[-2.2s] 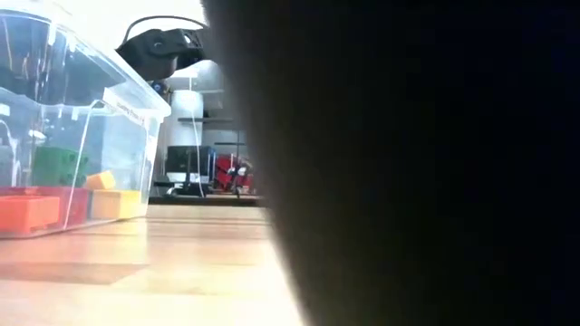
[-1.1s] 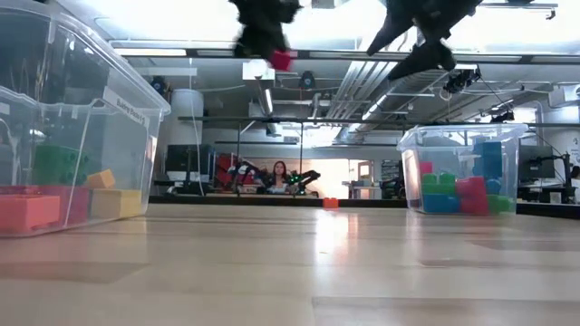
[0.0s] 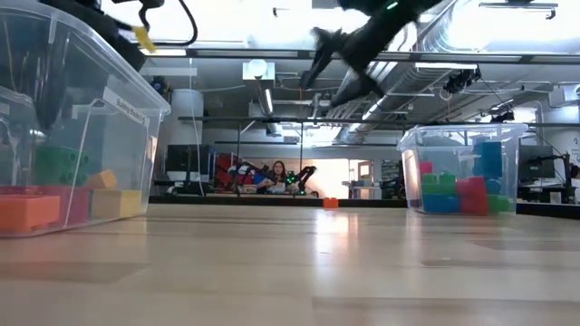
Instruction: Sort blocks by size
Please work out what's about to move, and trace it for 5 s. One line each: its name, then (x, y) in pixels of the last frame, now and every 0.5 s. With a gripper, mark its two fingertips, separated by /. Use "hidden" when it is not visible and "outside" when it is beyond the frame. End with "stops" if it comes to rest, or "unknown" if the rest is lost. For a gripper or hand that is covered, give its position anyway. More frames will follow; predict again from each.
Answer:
small orange block: (331, 203) (331, 203) (322, 204) (315, 205) (312, 209) (311, 211) (311, 211) (311, 211) (311, 211) (300, 196) (273, 159)
robot's left gripper: (40, 122)/(53, 111) (97, 102)/(114, 84) (99, 98)/(118, 80) (101, 97)/(116, 78) (100, 87)/(113, 65) (128, 67)/(142, 38) outside outside outside outside outside
robot's right gripper: (306, 85)/(330, 107) (327, 182)/(329, 182) (332, 198)/(332, 198) (314, 201)/(314, 201) (311, 193)/(311, 193) (317, 104)/(316, 104) (309, 141)/(298, 151) (322, 166)/(312, 172) (319, 194)/(311, 193) (315, 217)/(303, 212) (321, 229)/(307, 222)

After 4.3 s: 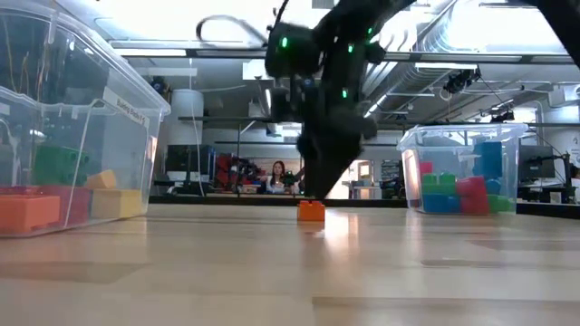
small orange block: (311, 211) (284, 174) (257, 137) (221, 115) (146, 149) (100, 172) stops
robot's right gripper: (323, 209)/(311, 205) (309, 223)/(300, 217) (318, 227)/(311, 223) (208, 79)/(213, 83) (103, 27)/(118, 42) outside/(172, 35) (517, 45)/(474, 89) outside outside outside (479, 43)/(453, 55)

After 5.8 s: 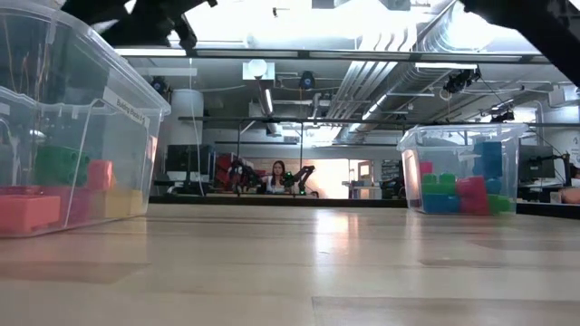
small orange block: (100, 175) (127, 201) (127, 201) (118, 203) (104, 204) (99, 205) stops
robot's left gripper: outside outside (168, 70)/(170, 64) (142, 130)/(142, 130) (157, 93)/(157, 93) (170, 9)/(170, 9) (144, 33)/(144, 33) (146, 42)/(146, 42) stops
robot's right gripper: (63, 20)/(95, 39) (175, 41)/(194, 50) (323, 8)/(323, 9) outside outside outside outside outside (429, 61)/(429, 61) (446, 150)/(446, 150) (454, 76)/(454, 76)

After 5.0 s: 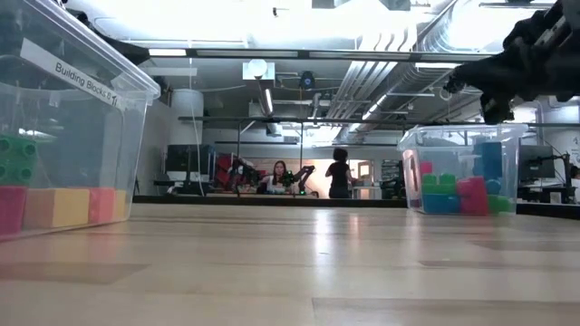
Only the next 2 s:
robot's right gripper: (454, 76)/(454, 76) (452, 79)/(452, 79) (452, 86)/(452, 87) stops

